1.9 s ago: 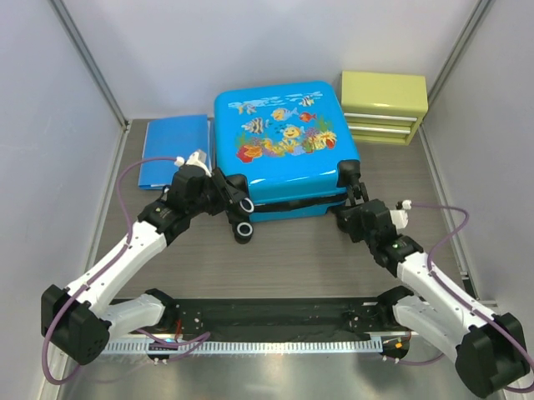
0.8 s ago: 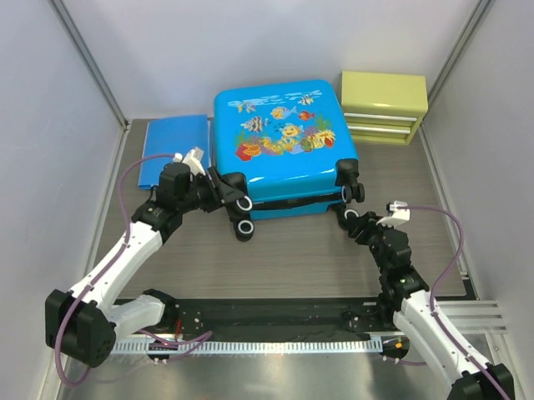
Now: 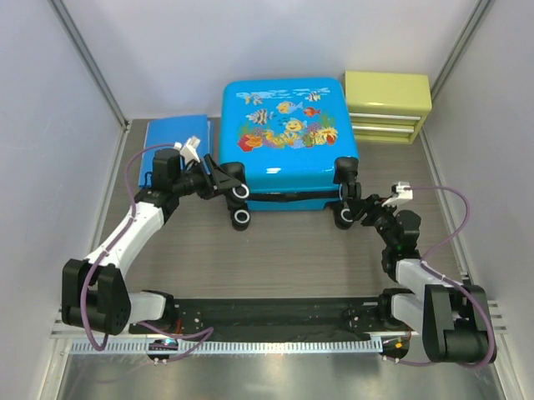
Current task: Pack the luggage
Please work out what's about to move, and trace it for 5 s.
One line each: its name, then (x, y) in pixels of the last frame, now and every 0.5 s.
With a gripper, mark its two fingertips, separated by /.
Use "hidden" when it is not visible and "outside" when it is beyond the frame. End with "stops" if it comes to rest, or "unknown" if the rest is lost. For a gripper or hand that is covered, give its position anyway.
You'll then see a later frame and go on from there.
robot's left gripper: (234, 187)/(240, 182) (231, 183)/(238, 179) (229, 180)/(235, 177) (227, 179)/(233, 175) stops
robot's right gripper: (349, 199)/(360, 199) (342, 191)/(353, 190) (342, 189)/(348, 187) (342, 185)/(346, 184) (342, 187)/(344, 186) (340, 187)/(340, 187) (327, 196)/(327, 196) (315, 201)/(315, 201) (306, 207)/(306, 207) (312, 203)/(331, 202) (314, 195)/(332, 193)

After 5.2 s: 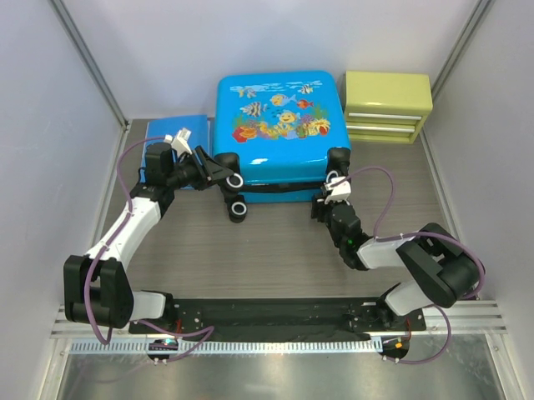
robot's right gripper: (314, 196)/(328, 194) (319, 190)/(319, 190) (300, 195)/(300, 195) (275, 201)/(275, 201) (304, 177)/(333, 174) (311, 200)/(335, 196) (316, 198)/(333, 195) (315, 194)/(329, 191) (313, 193)/(326, 190) (314, 190)/(323, 187) (318, 185)/(319, 184)

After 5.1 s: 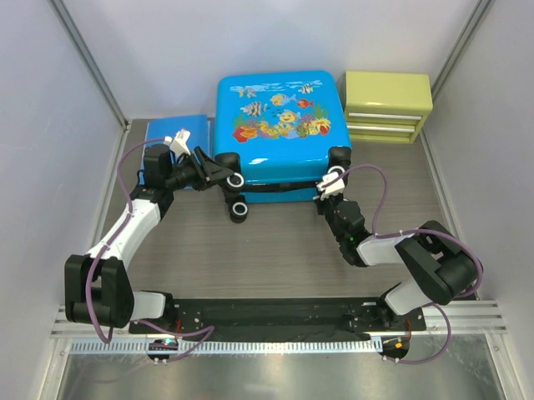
robot's right gripper: (319, 184)/(319, 184) (312, 186)/(312, 186) (286, 185)/(286, 185) (310, 187)/(320, 184) (315, 190)/(330, 185) (318, 186)/(326, 183) (318, 183)/(318, 183) (300, 187)/(300, 187) (275, 190)/(275, 190) (245, 191)/(245, 191) (225, 190)/(225, 190)

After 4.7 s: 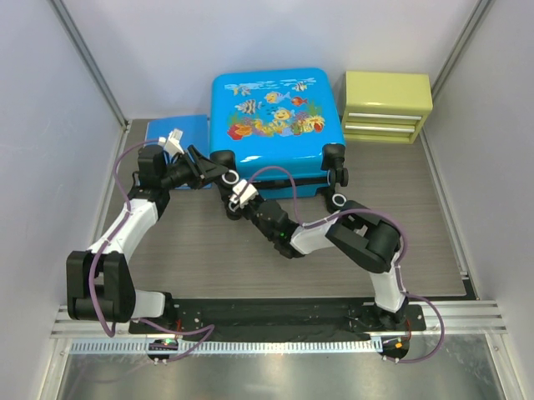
blue fish-print suitcase: (276, 138) (276, 137) (275, 137) (274, 137) (273, 137) (271, 137) (270, 137) (289, 141) (299, 146) stops
robot's left gripper: (224, 173)/(228, 169) (222, 172)/(226, 167) (221, 172)/(225, 167) (221, 171)/(225, 166) (218, 169)/(222, 164) (209, 168)/(212, 163) (210, 170)/(214, 165) (250, 187)/(257, 184) (278, 217)/(291, 222) (227, 207)/(246, 211) (242, 199)/(255, 208)
robot's right gripper: (237, 191)/(237, 191) (221, 189)/(221, 189) (214, 187)/(214, 187) (210, 184)/(210, 184) (203, 179)/(203, 179) (208, 232)/(224, 214) (256, 193)/(287, 185) (292, 186)/(325, 182) (296, 192)/(329, 188) (293, 189)/(325, 183) (288, 201)/(318, 191)

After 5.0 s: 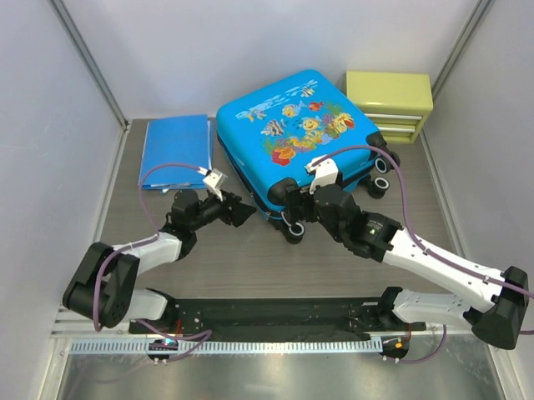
robot's left gripper: (242, 199)/(255, 208) (251, 191)/(259, 198) (248, 194)/(255, 200) (247, 192)/(255, 199) (256, 195)/(259, 197) (264, 197)/(264, 198) (271, 204)/(271, 205) (273, 205)/(273, 206) (277, 210)/(277, 211) (286, 222)/(286, 222) (286, 223)/(287, 224)
robot's right gripper: (288, 201)/(318, 191) (291, 202)/(321, 190) (291, 205)/(321, 193) (291, 206)/(320, 193) (291, 207)/(320, 195) (292, 212)/(320, 199) (292, 211)/(321, 199) (298, 214)/(320, 205) stops

